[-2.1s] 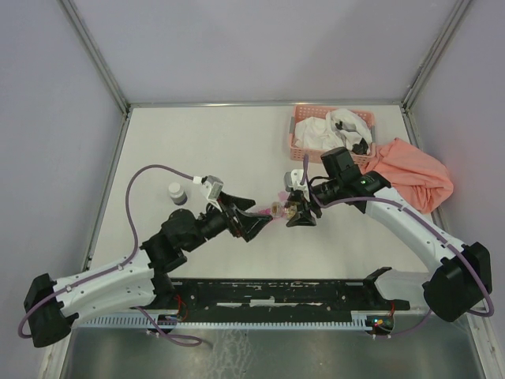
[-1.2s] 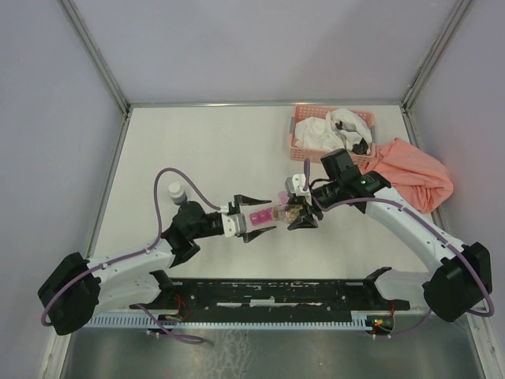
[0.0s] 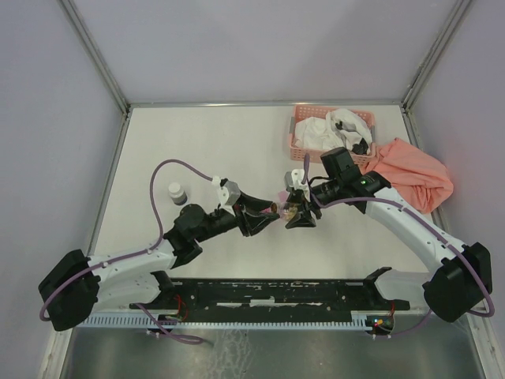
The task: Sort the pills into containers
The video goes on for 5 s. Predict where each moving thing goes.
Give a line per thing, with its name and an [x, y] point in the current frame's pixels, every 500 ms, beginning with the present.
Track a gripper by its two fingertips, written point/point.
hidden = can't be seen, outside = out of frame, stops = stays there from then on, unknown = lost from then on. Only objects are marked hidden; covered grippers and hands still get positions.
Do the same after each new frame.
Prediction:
robot's left gripper: [275, 205]/[279, 215] [270, 205]/[281, 212] [254, 216]/[269, 237] [258, 194]/[266, 223] [275, 197]/[277, 221] [277, 200]/[278, 218] [278, 203]/[279, 217] [278, 208]/[285, 216] [276, 206]/[286, 210] [261, 213]/[280, 227] [250, 204]/[265, 229]

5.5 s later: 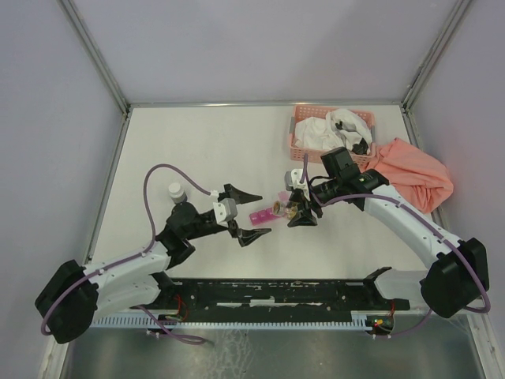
clear bottle of yellow pills: [288, 209] [288, 209] [288, 209] [288, 210] [286, 208] [286, 208] [286, 208] [286, 208] [286, 208] [288, 204] [307, 174]
small metallic bottle cap: [278, 208] [278, 207] [277, 207] [276, 207] [272, 203] [263, 199] [261, 201] hidden hidden hidden hidden
robot's left gripper: [263, 198]/[271, 228] [272, 196]/[277, 226] [278, 194]/[282, 215] [278, 203]/[281, 216] [269, 197]/[273, 200] [264, 198]/[268, 198] [261, 202]/[266, 201] [232, 214]/[242, 211] [212, 228]/[223, 225] [208, 228]/[227, 224] [220, 215]/[241, 215]
robot's right gripper: [288, 224]/[285, 208] [288, 225]/[285, 208] [288, 225]/[285, 208] [287, 225]/[284, 209] [287, 224]/[285, 207] [287, 224]/[284, 207] [287, 224]/[284, 207] [287, 224]/[284, 207] [287, 223]/[285, 207] [288, 222]/[286, 205] [297, 196]/[299, 179]

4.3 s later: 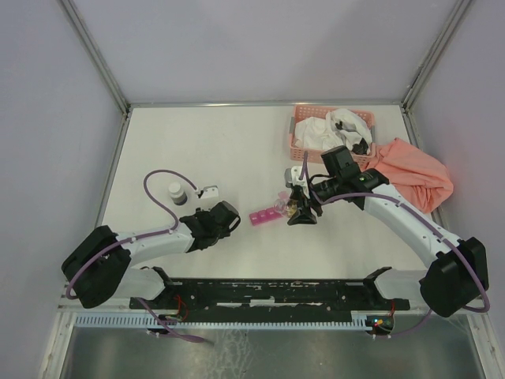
clear bottle of yellow pills: [286, 207] [292, 199] [333, 132] [348, 121] [353, 118] [327, 156] [306, 198] [308, 206] [304, 203] stops
robot's left gripper: [211, 228]/[223, 226] [215, 218]/[236, 216] [227, 205]/[247, 210] [235, 203]/[252, 210] [240, 204]/[256, 212] [233, 209]/[250, 220] [226, 204]/[246, 217] [220, 198]/[241, 211] stops
robot's right gripper: [288, 222]/[286, 206] [291, 213]/[291, 197] [319, 131]/[328, 117] [326, 130]/[330, 112] [324, 133]/[330, 119] [306, 172]/[311, 155] [307, 217]/[304, 201] [309, 219]/[304, 204] [308, 215]/[303, 201] stops

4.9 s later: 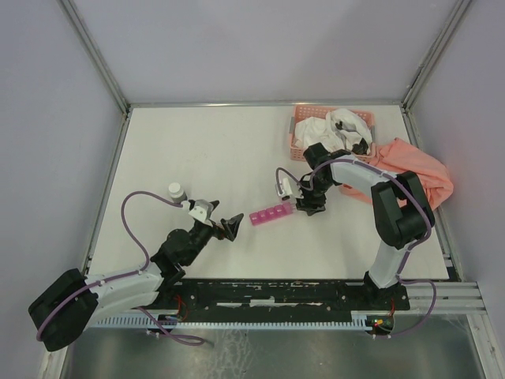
clear bottle of yellow pills: [301, 202] [300, 201] [298, 201] [297, 201] [297, 201] [297, 201] [297, 200] [297, 201] [297, 201] [297, 200] [302, 190]
robot's right gripper: [309, 215]/[304, 201] [309, 213]/[305, 199] [309, 212]/[305, 198] [309, 213]/[305, 199] [308, 213]/[305, 199] [309, 212]/[306, 198] [308, 211]/[305, 196] [309, 212]/[306, 197] [309, 212]/[306, 198] [306, 212]/[304, 198] [302, 202]/[301, 186]

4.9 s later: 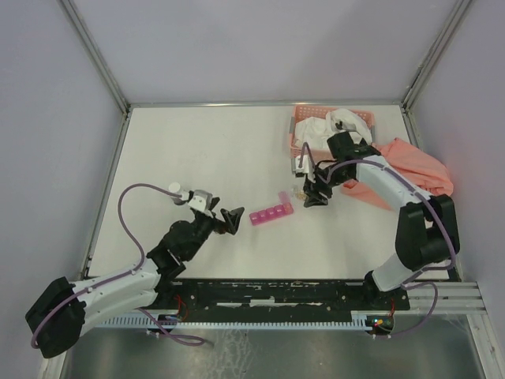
clear bottle of yellow pills: [303, 192] [298, 173] [301, 165] [299, 165] [298, 166] [298, 171] [300, 182] [299, 193] [297, 198] stops
small metallic bottle cap: [219, 231] hidden hidden hidden hidden hidden [265, 199] [275, 194] [281, 193] stops
robot's left gripper: [219, 198]/[242, 207] [209, 215]/[232, 214] [204, 227]/[227, 225] [208, 229]/[226, 228] [214, 227]/[227, 227] [224, 221]/[235, 221] [261, 199]/[266, 203] [275, 190]/[280, 194] [279, 193]/[284, 196] stops
robot's right gripper: [304, 205]/[303, 191] [289, 190]/[290, 172] [289, 180]/[290, 164] [287, 180]/[289, 165] [287, 181]/[289, 166] [287, 186]/[289, 171] [293, 199]/[294, 181] [295, 208]/[294, 190] [294, 212]/[293, 193] stops

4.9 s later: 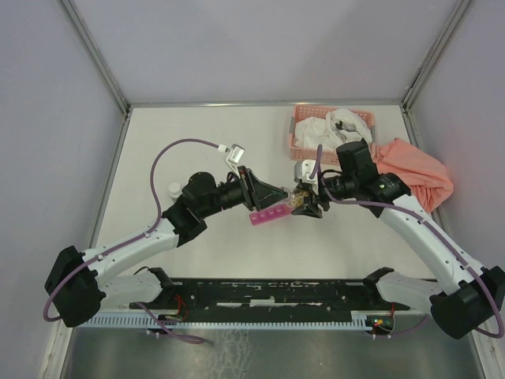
robot's left gripper: [282, 191]/[287, 194] [281, 190]/[287, 191] [282, 192]/[288, 193] [280, 190]/[286, 193] [278, 190]/[284, 192] [271, 191]/[283, 195] [255, 193]/[268, 202] [263, 190]/[275, 192] [268, 183]/[279, 185] [275, 185]/[285, 188] [274, 187]/[284, 188]

